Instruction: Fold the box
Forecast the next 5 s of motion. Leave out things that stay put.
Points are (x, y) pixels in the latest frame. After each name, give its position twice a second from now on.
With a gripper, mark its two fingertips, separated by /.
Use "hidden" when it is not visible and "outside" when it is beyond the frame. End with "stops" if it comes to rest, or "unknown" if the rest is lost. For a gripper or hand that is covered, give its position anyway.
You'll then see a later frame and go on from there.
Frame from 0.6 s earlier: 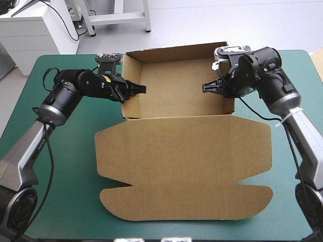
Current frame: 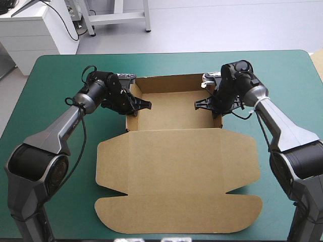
brown cardboard box: (177, 163) (176, 165) (175, 166) (174, 167) (174, 167) (174, 167) (174, 167) (191, 162) (233, 150) (266, 140) (266, 140)
left gripper: (132, 111)/(136, 112) (122, 98)/(131, 98) (112, 85)/(126, 84) (102, 72)/(121, 70) (61, 102)/(90, 107) (61, 145)/(80, 162) (58, 174)/(67, 187) (56, 183)/(58, 185) (57, 178)/(60, 180) (58, 174)/(62, 176) (61, 175)/(64, 177)
right gripper: (214, 115)/(218, 115) (212, 107)/(224, 106) (210, 98)/(229, 97) (208, 90)/(235, 88) (207, 112)/(230, 110) (206, 117)/(226, 115) (206, 120)/(219, 119) (226, 118)/(233, 118) (271, 109)/(283, 111) (310, 97)/(322, 100) (303, 92)/(315, 94)

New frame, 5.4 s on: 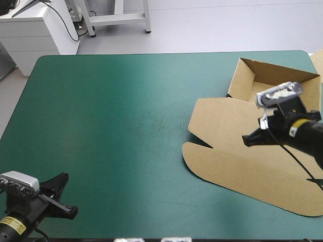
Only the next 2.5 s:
left gripper: (65, 173)/(68, 175) (65, 181)/(68, 183) (65, 188)/(68, 190) stops
right gripper: (256, 133)/(290, 128) (270, 156)/(289, 152) (283, 179)/(288, 177) (278, 181)/(283, 179) stops

